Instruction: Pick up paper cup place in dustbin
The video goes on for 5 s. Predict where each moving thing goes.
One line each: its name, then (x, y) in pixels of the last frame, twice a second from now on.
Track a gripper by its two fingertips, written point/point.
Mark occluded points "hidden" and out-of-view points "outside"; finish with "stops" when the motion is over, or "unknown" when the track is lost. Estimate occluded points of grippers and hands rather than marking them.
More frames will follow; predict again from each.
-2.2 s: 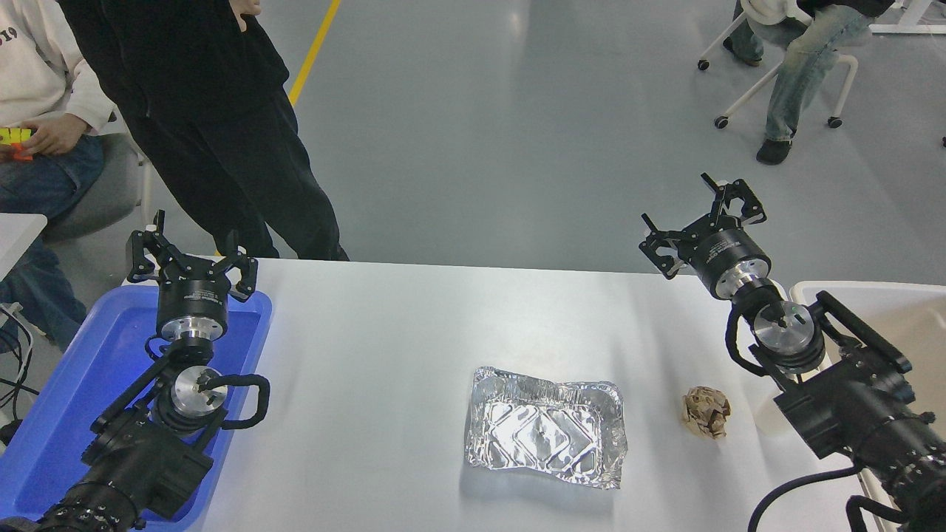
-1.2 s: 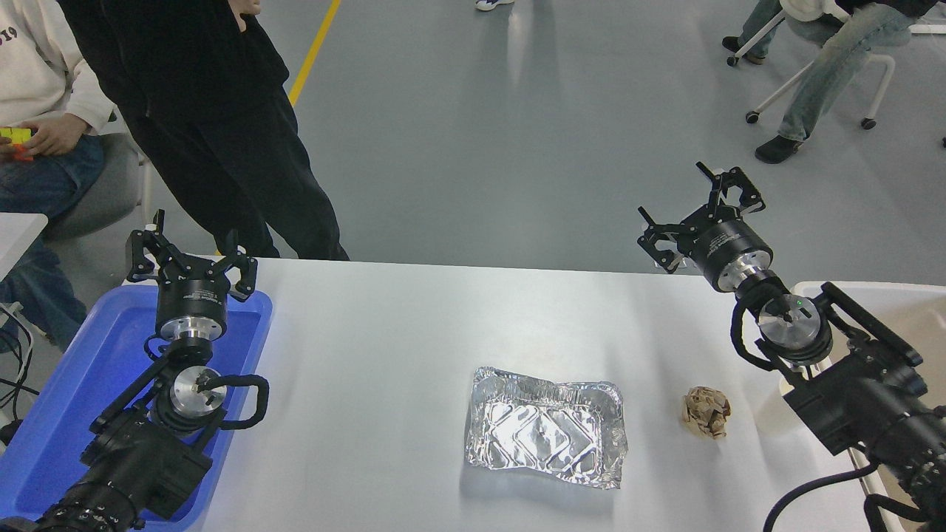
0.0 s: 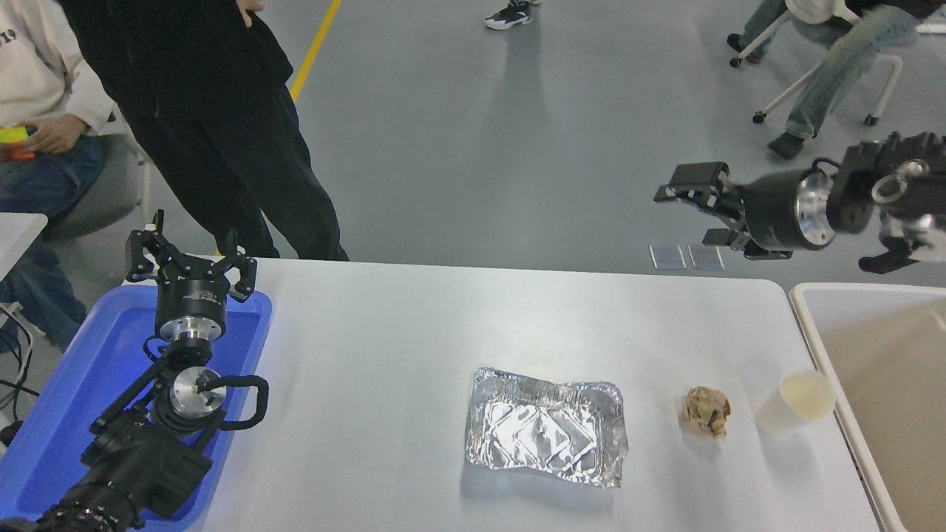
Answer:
robot's right gripper: (665, 197)/(709, 235) (699, 265)/(763, 279) (723, 300)/(794, 298) (750, 299)/(824, 287) (851, 306)/(931, 298) (840, 345)/(913, 339) (817, 370)/(884, 364) (803, 388)/(864, 381) (813, 389)/(847, 386) (826, 389)/(833, 389) (827, 384)/(827, 384)

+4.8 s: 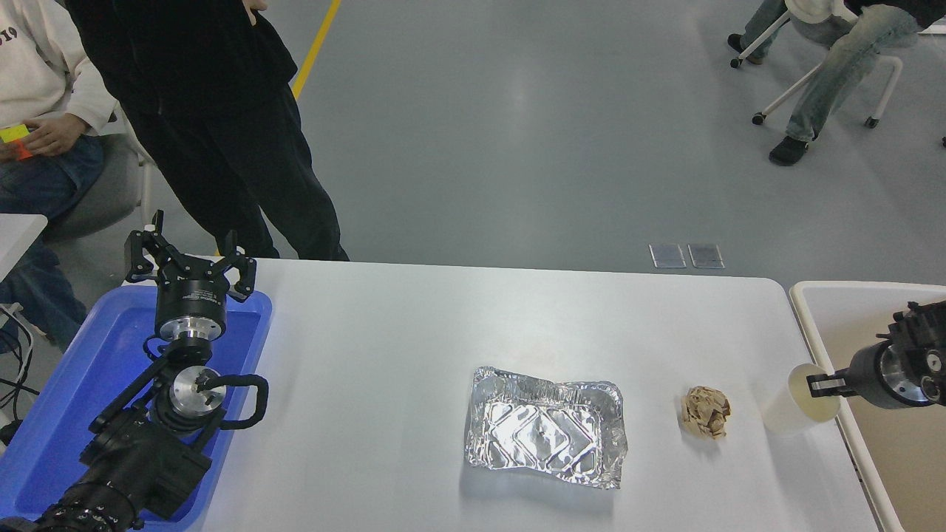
white paper cup: (801, 400) (807, 389) (858, 288) (906, 229) hidden hidden hidden (930, 389) hidden hidden hidden
robot's right gripper: (827, 386)/(827, 386) (834, 368)/(834, 368) (892, 284)/(892, 284) outside outside outside outside outside outside outside outside

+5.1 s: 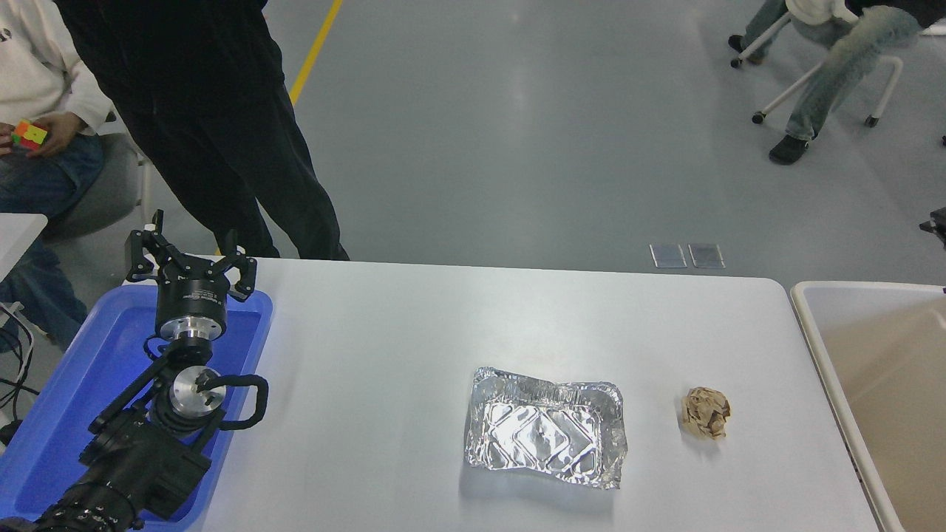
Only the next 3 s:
robot's right gripper: (943, 234)/outside (885, 185)/(922, 237) (786, 162)/(843, 195) (679, 205)/(745, 218) (617, 255)/(688, 246) (611, 277)/(684, 267) (670, 291)/(752, 286)

